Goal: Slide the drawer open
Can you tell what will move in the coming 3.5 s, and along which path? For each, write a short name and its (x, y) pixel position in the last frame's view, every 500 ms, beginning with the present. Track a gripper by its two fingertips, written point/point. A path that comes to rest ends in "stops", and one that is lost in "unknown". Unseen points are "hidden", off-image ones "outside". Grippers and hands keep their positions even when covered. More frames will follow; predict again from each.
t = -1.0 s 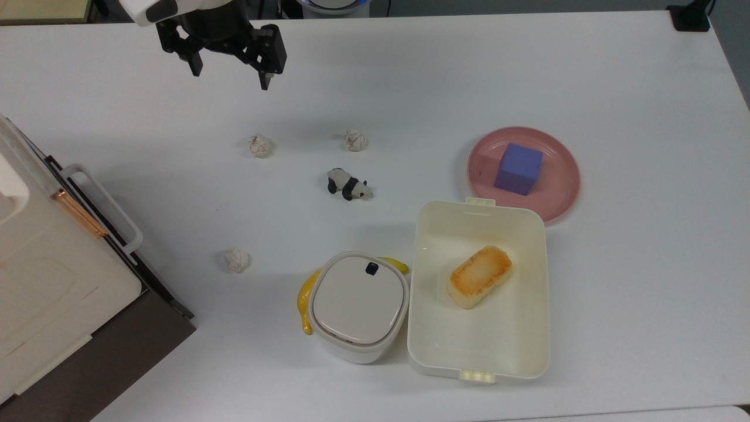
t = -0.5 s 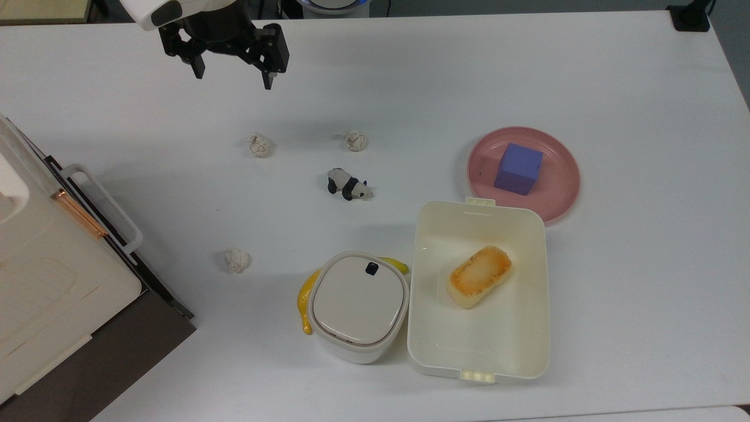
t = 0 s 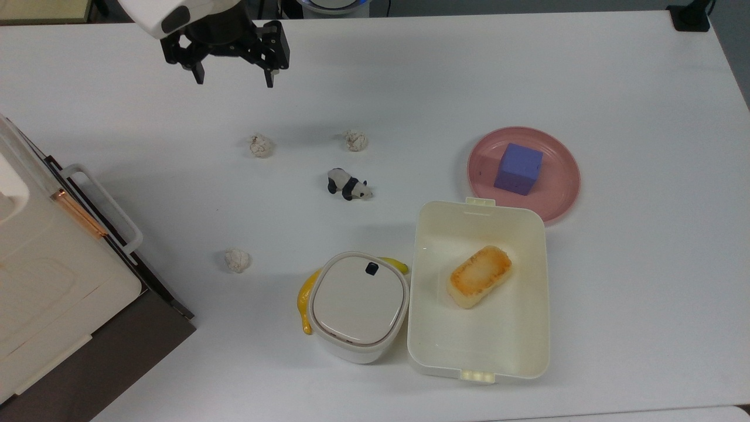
brown wooden drawer with white handle: (64, 239) (64, 239) (64, 239) (64, 239) (68, 237) (88, 224) (120, 202) (120, 202)
gripper: (203, 80)/(266, 84) (139, 130)/(204, 121) (85, 187)/(151, 184) (85, 195)/(146, 191) (103, 205)/(156, 199) (137, 204)/(170, 198) (223, 165)/(253, 153) (245, 112)/(308, 116)

